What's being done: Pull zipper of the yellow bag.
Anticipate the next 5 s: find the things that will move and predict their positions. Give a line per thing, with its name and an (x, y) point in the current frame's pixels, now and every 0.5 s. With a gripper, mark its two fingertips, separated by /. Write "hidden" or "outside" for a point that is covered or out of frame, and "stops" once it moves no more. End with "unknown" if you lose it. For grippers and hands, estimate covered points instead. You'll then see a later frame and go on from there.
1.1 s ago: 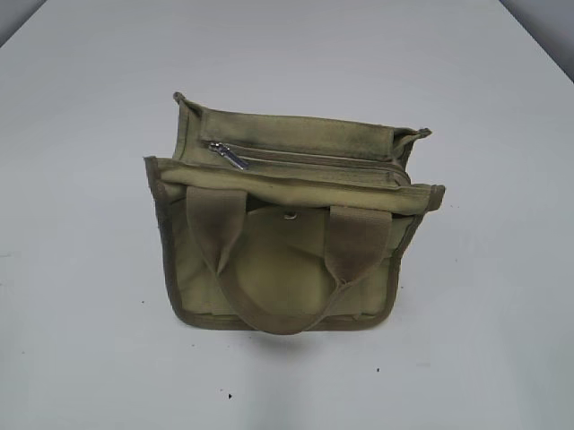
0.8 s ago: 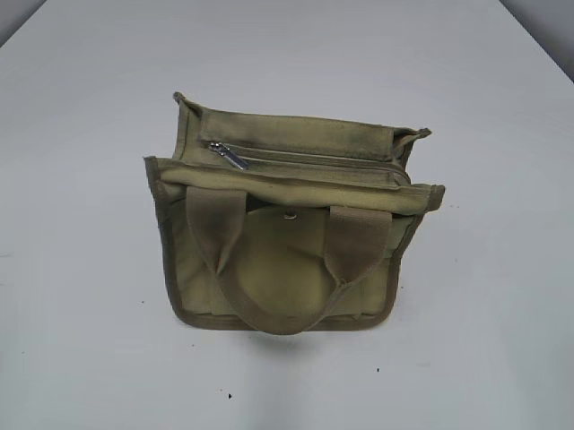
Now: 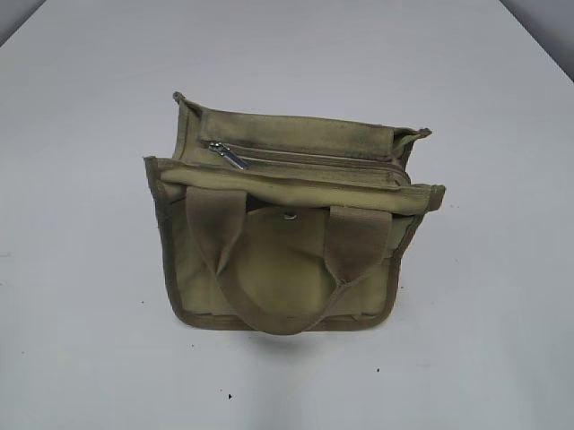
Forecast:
robot's left gripper: outside outside (69, 135)/(84, 106) (183, 143)/(202, 120) (206, 134)/(223, 112) (222, 114)/(223, 113) (222, 116)/(223, 115) (225, 118)/(226, 116) (228, 114)/(229, 112) (226, 113)/(227, 111) (184, 102)/(208, 83)
robot's right gripper: outside outside outside (448, 183)/(491, 144) (286, 121)/(312, 87) (225, 133)/(240, 107) (232, 171)/(243, 149) (256, 176)/(256, 176) (395, 163)/(395, 163) (457, 143)/(457, 143) (444, 127)/(498, 112)

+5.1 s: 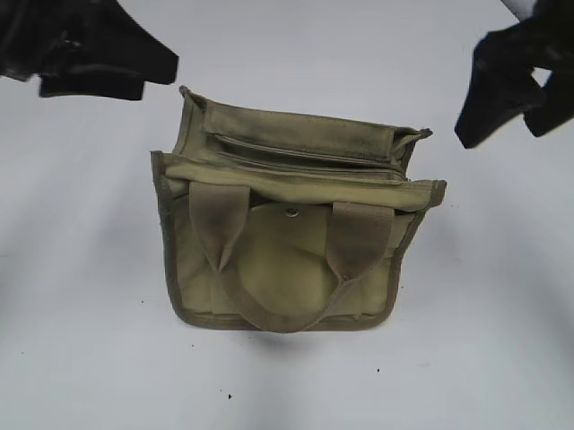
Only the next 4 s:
robot's left gripper: (146, 92)/(175, 78) outside outside stops
robot's right gripper: (468, 146)/(526, 129) outside outside outside outside outside outside stops

